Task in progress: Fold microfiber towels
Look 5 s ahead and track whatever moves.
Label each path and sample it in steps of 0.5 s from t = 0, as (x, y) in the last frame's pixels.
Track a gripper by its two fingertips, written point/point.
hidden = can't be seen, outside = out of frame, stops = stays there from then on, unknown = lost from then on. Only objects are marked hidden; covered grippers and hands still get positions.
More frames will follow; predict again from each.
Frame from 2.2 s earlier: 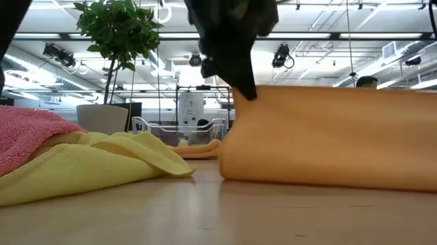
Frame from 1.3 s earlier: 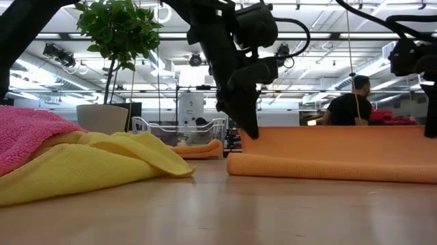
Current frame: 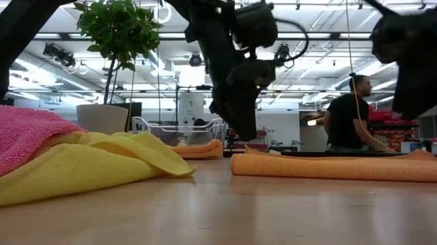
orange microfiber towel: (336, 167) (338, 167) (318, 167) (316, 167) (316, 167) (316, 167) (316, 166) (314, 165) (310, 166) (308, 166) (302, 168)
robot's left gripper: (250, 140)/(255, 137) (279, 174)/(280, 173) (292, 130)/(294, 128) (252, 144)/(253, 144) (240, 152)/(249, 145) (240, 161)/(250, 154) (244, 162)/(245, 162) (246, 137)/(246, 136) (228, 157)/(228, 156) (228, 166)/(228, 166) (214, 167)/(214, 167)
robot's right gripper: (398, 112)/(407, 120) outside (353, 158)/(353, 158) (373, 135)/(373, 135) (396, 141)/(396, 141) (396, 141)/(396, 141) (397, 141)/(397, 141) (398, 142)/(399, 142) (393, 140)/(393, 140) (345, 153)/(345, 154) (364, 177)/(364, 177)

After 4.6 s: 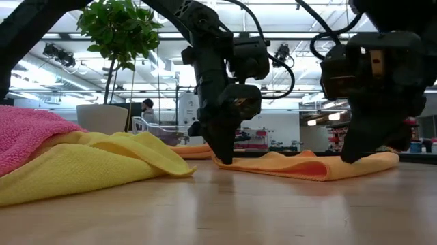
orange microfiber towel: (307, 166) (300, 168) (304, 169) (304, 169) (304, 169) (304, 169) (300, 168) (289, 165) (281, 166) (282, 166) (287, 167)
robot's left gripper: (227, 166)/(228, 166) (214, 167)/(215, 166) (248, 129)/(257, 118) (249, 146)/(257, 138) (257, 157)/(270, 146) (261, 159)/(268, 153) (264, 152)/(265, 151) (257, 154)/(258, 154) (236, 140)/(239, 138) (231, 164)/(232, 164) (249, 155)/(249, 155)
robot's right gripper: (347, 159)/(347, 159) (385, 171)/(385, 171) (382, 123)/(382, 123) (373, 115)/(373, 115) (374, 116)/(374, 116) (376, 120)/(376, 120) (377, 121)/(377, 121) (375, 121)/(375, 121) (360, 143)/(360, 143) (353, 161)/(353, 161) (354, 156)/(354, 156)

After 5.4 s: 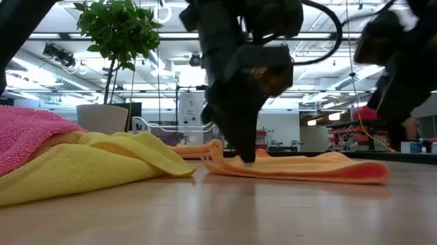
orange microfiber towel: (295, 168) (300, 168) (309, 171) (320, 173) (324, 174) (326, 175) (327, 176) stops
robot's left gripper: (250, 164)/(250, 163) (254, 174)/(254, 174) (252, 179)/(253, 178) (278, 138)/(282, 134) (254, 151)/(251, 152) (247, 130)/(216, 134) (261, 160)/(211, 181) (251, 166)/(230, 175) (238, 171)/(235, 173) (247, 167)/(235, 174) (246, 168)/(236, 173)
robot's right gripper: (379, 115)/(379, 115) (385, 174)/(385, 174) outside (409, 159)/(408, 160) outside outside outside outside outside outside outside

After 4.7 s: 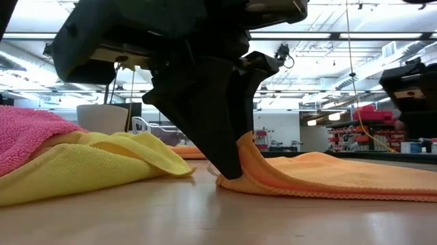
orange microfiber towel: (328, 177) (329, 177) (331, 178) (338, 147) (348, 124) (347, 163) (345, 165) (342, 167) (336, 166) stops
robot's left gripper: (248, 167)/(235, 174) (241, 186)/(230, 194) (237, 205)/(228, 213) (245, 183)/(244, 183) (284, 29)/(285, 26) (263, 155)/(264, 154) (264, 156)/(264, 156) (265, 139)/(265, 138) (264, 141)/(265, 141) (263, 140)/(265, 140) (246, 126)/(248, 125)
robot's right gripper: outside outside outside outside outside (422, 142)/(422, 142) (402, 138)/(402, 140) (400, 135)/(401, 140) (394, 137)/(395, 138) (389, 165)/(390, 165) (383, 166)/(383, 166)

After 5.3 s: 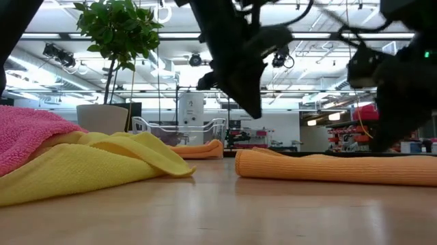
orange microfiber towel: (337, 169) (337, 169) (337, 169) (337, 169) (337, 169) (337, 169) (336, 168) (314, 158) (267, 134) (207, 97) (182, 111)
robot's left gripper: (258, 117)/(259, 117) (194, 95)/(195, 95) (206, 82)/(211, 72) (224, 139)/(244, 115) (251, 164)/(270, 144) (247, 176)/(263, 161) (249, 181)/(255, 176) (253, 163)/(254, 162) (224, 98)/(224, 98) (182, 66)/(183, 66) (163, 98)/(163, 99)
robot's right gripper: (376, 151)/(376, 151) (416, 97)/(416, 97) (425, 99)/(425, 99) (416, 130)/(436, 150) (387, 141)/(406, 166) (379, 154)/(402, 179) (374, 167)/(381, 174) (356, 152)/(356, 153) (295, 90)/(295, 90) (236, 66)/(236, 66) (209, 99)/(210, 99)

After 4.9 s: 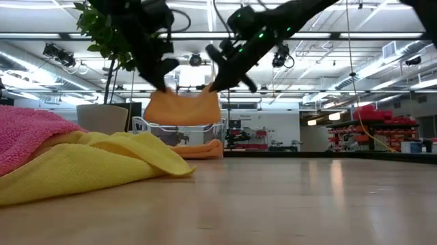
orange microfiber towel: (183, 109) (180, 122) (188, 134) (190, 136) (192, 139) (193, 141) (189, 141) stops
robot's left gripper: (164, 93)/(164, 93) (165, 118)/(165, 118) (166, 120)/(166, 120) (159, 130)/(167, 132) (172, 111)/(180, 111) (177, 141)/(178, 141) (168, 152)/(168, 152) (185, 125)/(185, 125) (212, 138)/(212, 138) (183, 127)/(183, 127) (162, 143)/(162, 144)
robot's right gripper: (211, 93)/(211, 93) (212, 114)/(212, 114) (212, 120)/(212, 120) (214, 119)/(220, 123) (222, 80)/(230, 87) (249, 73)/(257, 78) (252, 86)/(260, 91) stops

